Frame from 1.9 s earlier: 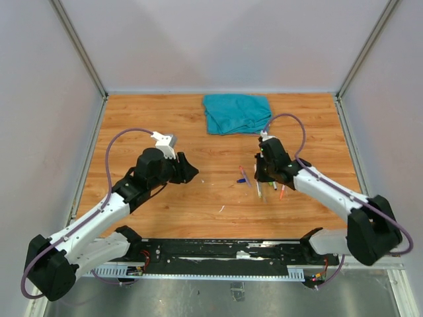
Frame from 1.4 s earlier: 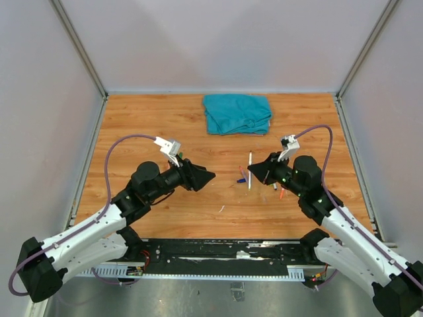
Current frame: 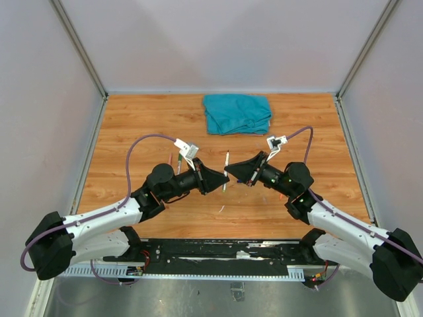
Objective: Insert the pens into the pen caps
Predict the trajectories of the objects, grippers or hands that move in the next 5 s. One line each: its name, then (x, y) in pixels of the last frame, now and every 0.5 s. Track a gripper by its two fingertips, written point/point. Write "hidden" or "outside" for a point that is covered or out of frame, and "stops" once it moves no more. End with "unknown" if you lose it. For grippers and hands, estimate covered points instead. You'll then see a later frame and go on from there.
white pen: (226, 171) (221, 173) (212, 175) (209, 178) (208, 179) (208, 180) (208, 180) (208, 180) (206, 180) (190, 164) (179, 161)
robot's left gripper: (228, 178)/(229, 178) (224, 179)/(224, 179) (211, 182)/(212, 182) (209, 184)/(209, 184) (208, 186)/(208, 186) (208, 186)/(208, 187) (208, 187)/(208, 187) (208, 187)/(208, 187) (206, 186)/(207, 187) (189, 167)/(189, 167) (180, 164)/(180, 164)
robot's right gripper: (225, 168)/(225, 167) (233, 172)/(238, 169) (256, 172)/(269, 169) (266, 180)/(277, 178) (266, 178)/(275, 176) (263, 181)/(270, 180) (265, 180)/(271, 179) (266, 183)/(271, 181) (267, 182)/(270, 181) (243, 181)/(245, 180) (230, 204)/(231, 201)

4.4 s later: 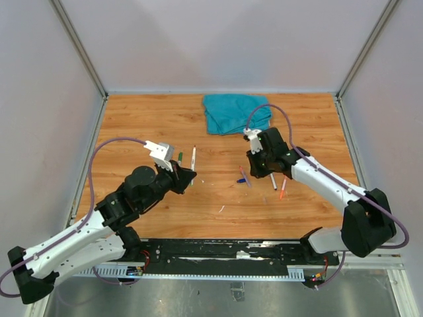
white pen: (193, 165) (182, 162) (176, 160) stops
robot's left gripper: (195, 172)/(195, 172) (181, 164)/(182, 164) (179, 165)/(179, 165) stops
robot's right gripper: (251, 174)/(254, 172) (230, 201)/(231, 199) (232, 207)/(233, 204) (228, 202)/(234, 193) (225, 189)/(244, 185) (224, 191)/(244, 196) (223, 196)/(243, 202) (223, 201)/(241, 206) (224, 203)/(238, 207) (225, 204)/(235, 206) (224, 205)/(233, 204)

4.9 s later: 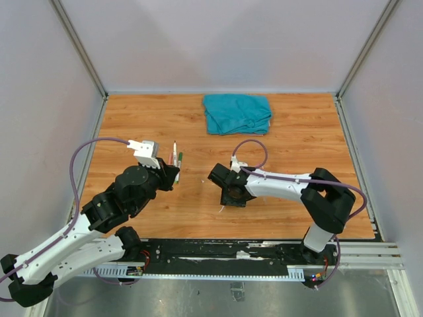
white pen: (175, 162) (175, 162) (173, 162) (171, 163) (170, 164) (170, 164) (169, 164) (167, 163) (164, 163) stops
light green pen cap: hidden (208, 159) (208, 159) (208, 159) (208, 159) (208, 159) (208, 159) (209, 159) (212, 161) (217, 165) hidden
robot's left gripper: (177, 167)/(178, 167) (177, 167)/(178, 167) (176, 168)/(176, 168) (173, 169)/(174, 169) (172, 170)/(173, 170) (172, 170)/(173, 170) (172, 170)/(172, 170) (170, 170)/(170, 170) (168, 170)/(168, 170) stops
robot's right gripper: (226, 204)/(236, 205) (223, 208)/(231, 201) (223, 185)/(239, 177) (201, 159)/(219, 155) (199, 160)/(216, 157) (202, 157)/(219, 156) (203, 159)/(216, 158) (204, 160)/(216, 159) (206, 160)/(215, 159) (214, 171)/(221, 167) (215, 193)/(219, 185)

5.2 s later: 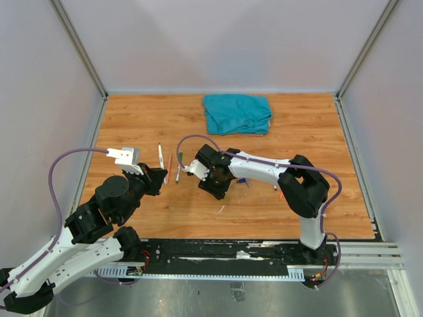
light green pen cap: hidden hidden hidden (221, 197) (221, 197) (221, 197) (221, 197) (221, 198) (227, 199) (232, 200) (233, 200)
robot's right gripper: (218, 198)/(221, 190) (219, 205)/(223, 193) (216, 198)/(223, 184) (217, 190)/(234, 183) (216, 188)/(233, 190) (214, 194)/(228, 197) (215, 195)/(226, 197) (219, 195)/(224, 196) (224, 196)/(227, 196) (231, 197)/(235, 196) (230, 199)/(235, 198)

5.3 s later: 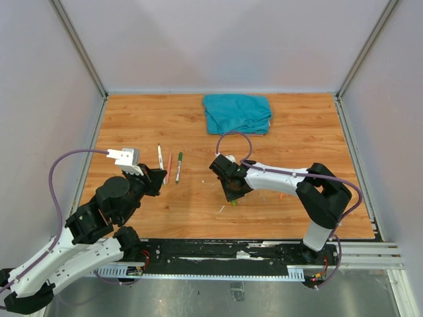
white pen: (161, 164) (178, 174) (189, 176) (203, 182) (216, 189) (221, 192) stops
light green pen cap: (233, 201) (236, 196) (244, 188) (242, 182) (239, 176) (237, 166) (233, 166) (230, 170) stops
robot's left gripper: (165, 170)/(165, 170) (179, 178)/(179, 178) (190, 182)/(191, 182) (205, 192)/(206, 192) (217, 197)/(218, 197) (222, 198)/(222, 199) stops
robot's right gripper: (230, 199)/(234, 198) (236, 195)/(237, 195) (244, 184)/(245, 184) (250, 178)/(250, 178) (240, 174)/(241, 174) (239, 162)/(239, 162) (232, 166)/(232, 166) stops

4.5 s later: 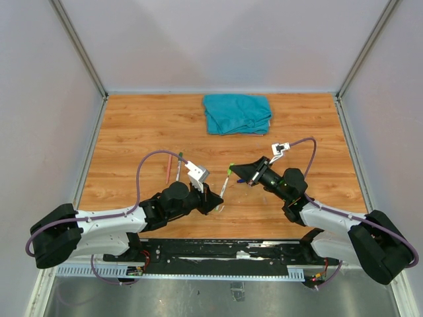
white pen: (223, 193) (223, 193) (223, 194) (222, 194) (222, 192) (221, 192) (221, 192) (220, 194) (215, 198) (213, 201) (211, 203)
light green pen cap: (230, 169) (230, 172) (228, 176) (227, 180) (226, 177) (224, 178) (224, 178) (223, 180) (219, 183) (216, 187) (214, 189)
robot's left gripper: (222, 199)/(222, 199) (222, 199)/(222, 199) (222, 200)/(223, 200) (223, 200)/(223, 200) (222, 197)/(222, 198) (221, 197)/(222, 198) (222, 198)/(222, 198) (221, 199)/(221, 199) (217, 202)/(217, 202) (213, 205)/(213, 206) (211, 208)/(212, 208)
robot's right gripper: (231, 166)/(231, 166) (230, 169)/(231, 169) (228, 173)/(228, 173) (227, 181)/(229, 180) (234, 172)/(243, 169) (223, 163)/(231, 158) (218, 171)/(222, 168) (219, 173)/(220, 172) (213, 177)/(214, 176) (210, 182)/(211, 181) (208, 185)/(210, 184)

